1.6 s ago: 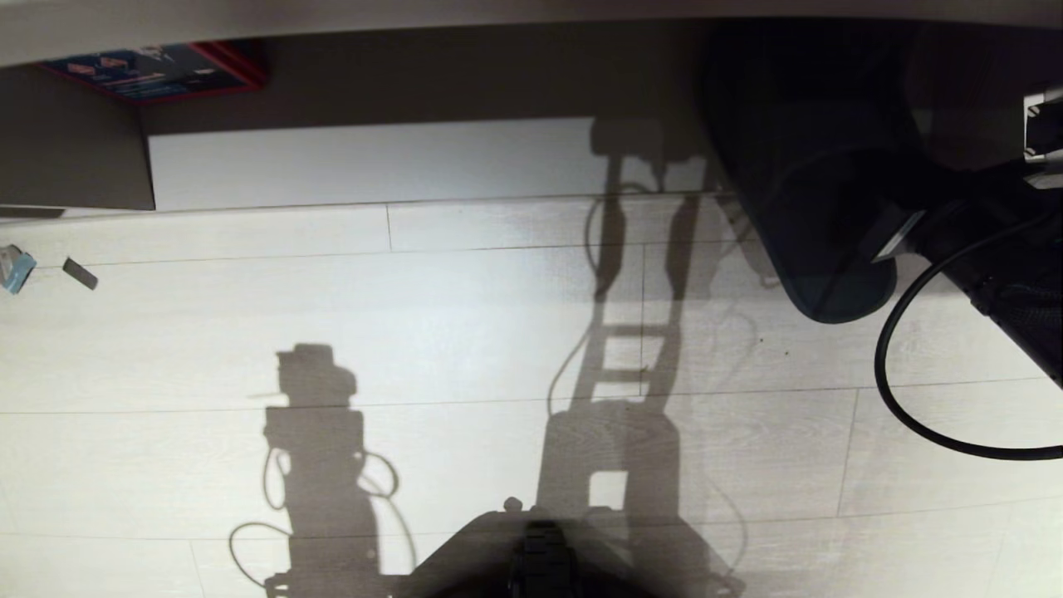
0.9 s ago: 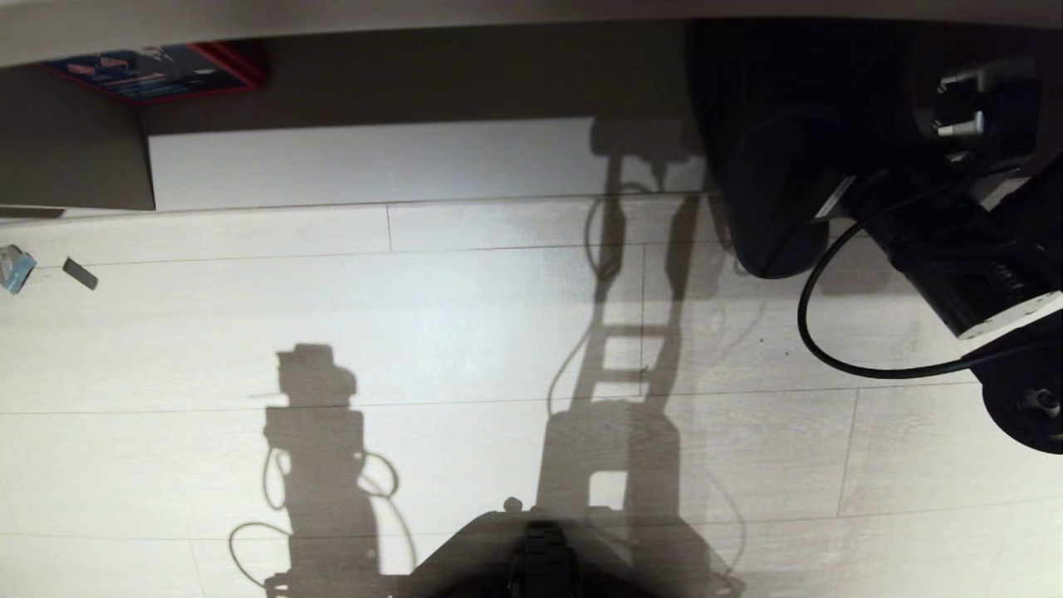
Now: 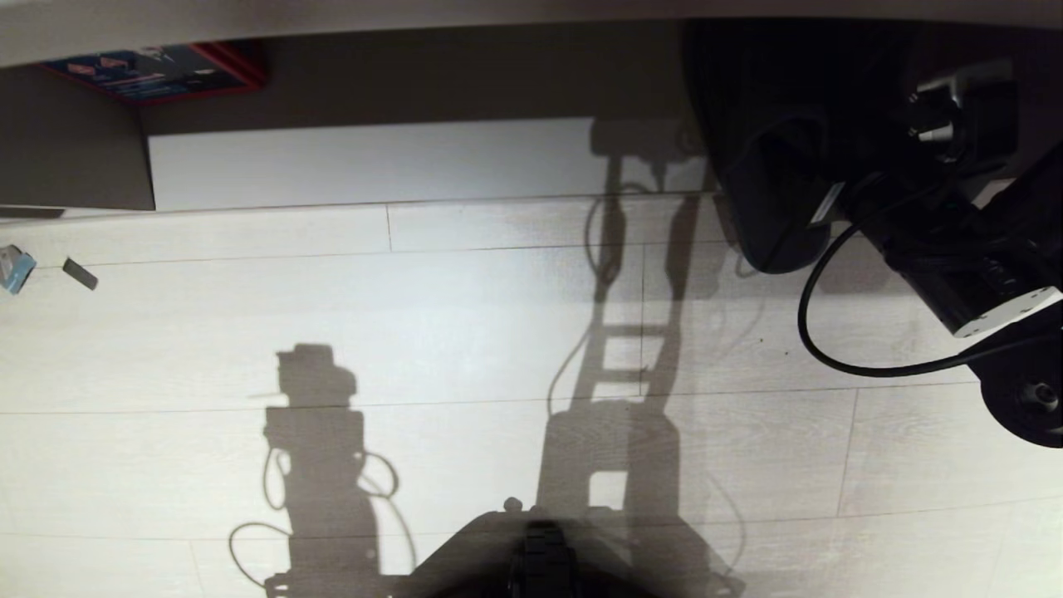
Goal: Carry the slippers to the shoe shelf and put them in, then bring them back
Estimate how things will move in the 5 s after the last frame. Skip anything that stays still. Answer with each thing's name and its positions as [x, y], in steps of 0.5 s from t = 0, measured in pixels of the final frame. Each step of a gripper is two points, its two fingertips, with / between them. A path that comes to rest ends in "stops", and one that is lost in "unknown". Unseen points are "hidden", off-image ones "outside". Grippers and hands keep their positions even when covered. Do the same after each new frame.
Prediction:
black slipper: [757, 123] [757, 119] [758, 115] [758, 110] [744, 114] [759, 131] [800, 167] [830, 211] [833, 284] [845, 331] [882, 374]
black slipper: [842, 93] [840, 91] [839, 89] [840, 86] [831, 91] [854, 104] [909, 126] [949, 158] [940, 217] [951, 254] [982, 279]
robot's right gripper: [775, 132]/[863, 112] [771, 121]/[871, 97] [751, 86]/[854, 61] [766, 74]/[819, 60] [783, 72]/[799, 67] [814, 64]/[820, 62] [858, 91]/[865, 89] [900, 131]/[906, 129] [887, 214]/[893, 211] [888, 265]/[894, 262] [930, 295]/[936, 292]

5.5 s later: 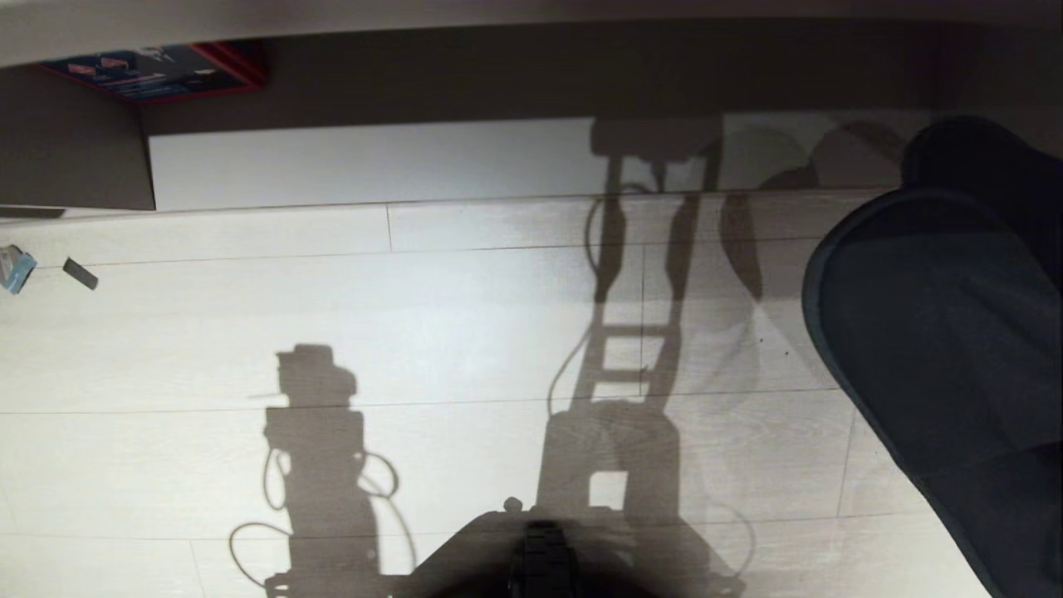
black slipper: [972, 409] [1034, 424] [1049, 428] [1053, 481] [1033, 544] [1013, 590] stops
black slipper: [1038, 279] [1057, 220] hidden hidden hidden [1049, 509] [1047, 522] stops
robot's right gripper: [1052, 316]/[1058, 313] outside outside outside outside outside stops

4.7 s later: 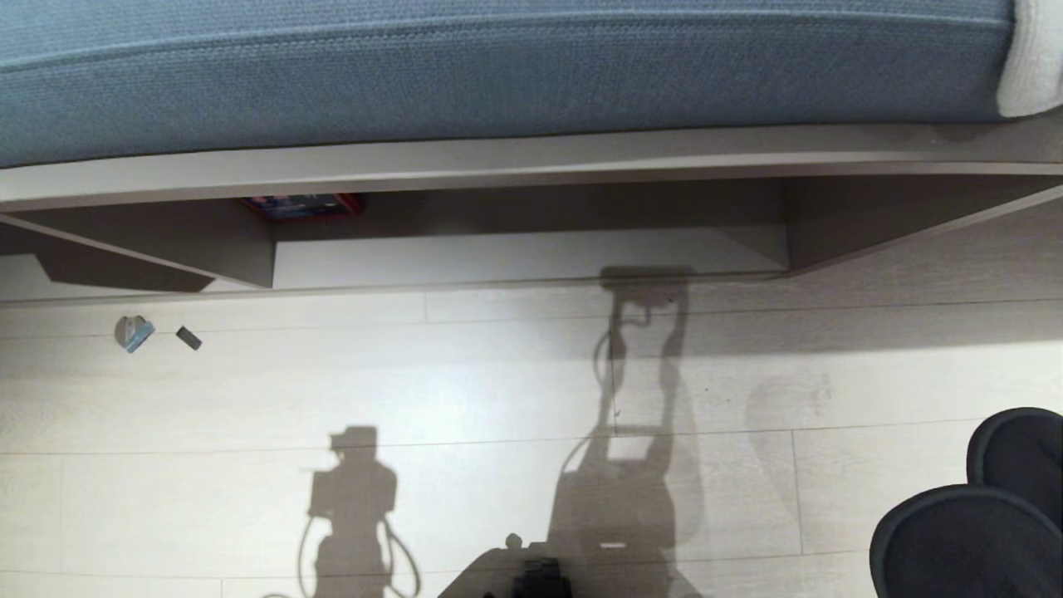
black slipper: [1050, 523] [1051, 531] [1048, 538] [1046, 542] [1046, 542] [1046, 542] [1045, 544] stops

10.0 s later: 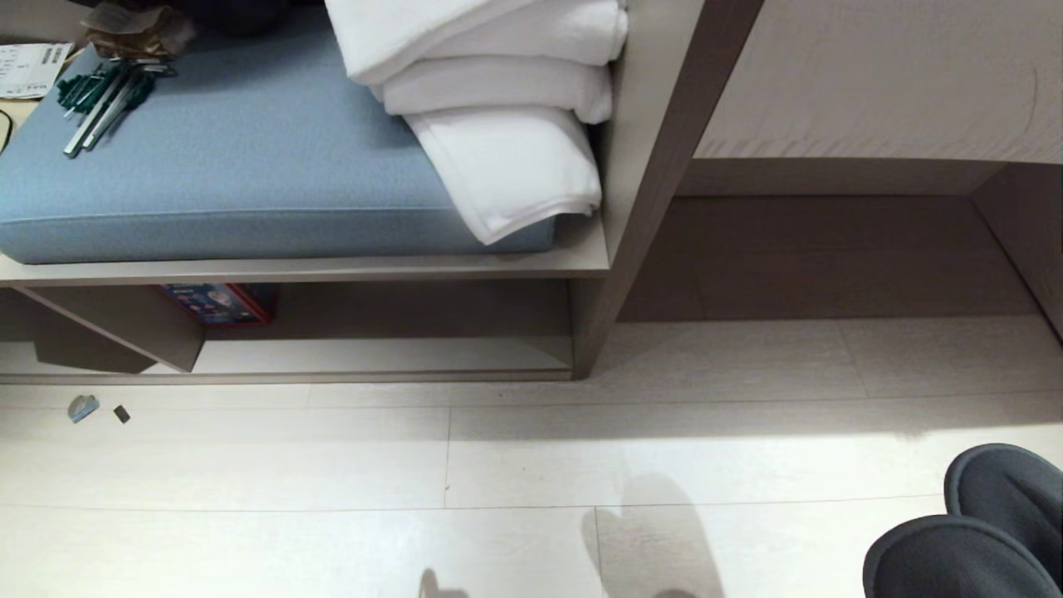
black slipper: [1013, 596] [1013, 596] [1013, 596] [1013, 596] [1013, 596] [1013, 596] [1018, 594] [998, 538] [944, 422] [881, 331] [809, 268]
black slipper: [1041, 550] [1041, 550] [1041, 550] [1041, 550] [1041, 550] [1041, 550] [1046, 539] [1036, 476] [1004, 363] [957, 282] [892, 238]
robot's right gripper: outside outside outside outside outside outside outside outside [1013, 398]/[1018, 397] [937, 236]/[941, 236] [862, 216]/[866, 217]

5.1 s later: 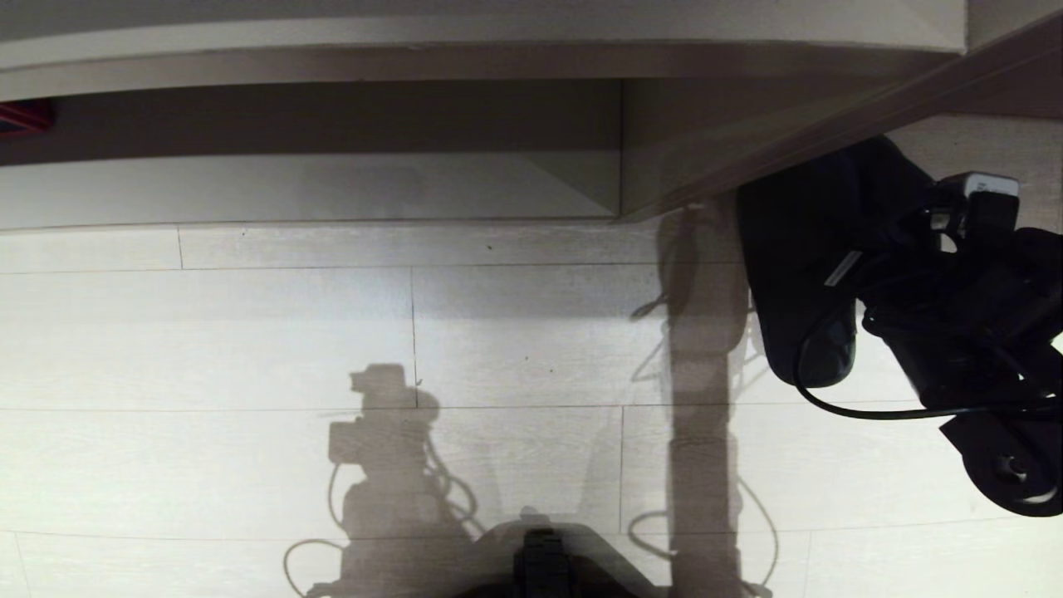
black slipper: [799, 259] [781, 254] [765, 254] [738, 255] [742, 243] [756, 221] [742, 226] stops
black slipper: [884, 233] [850, 234] [823, 235] [809, 237] [809, 228] [814, 213] stops
robot's right gripper: [855, 218]/[859, 218] [829, 219]/[833, 219] [793, 225]/[836, 232] [760, 243]/[827, 249] [772, 215]/[851, 231] [795, 178]/[878, 205] [779, 203]/[860, 233] [789, 203]/[863, 243] [779, 218]/[857, 252] [764, 244]/[844, 271] [766, 286]/[832, 292]

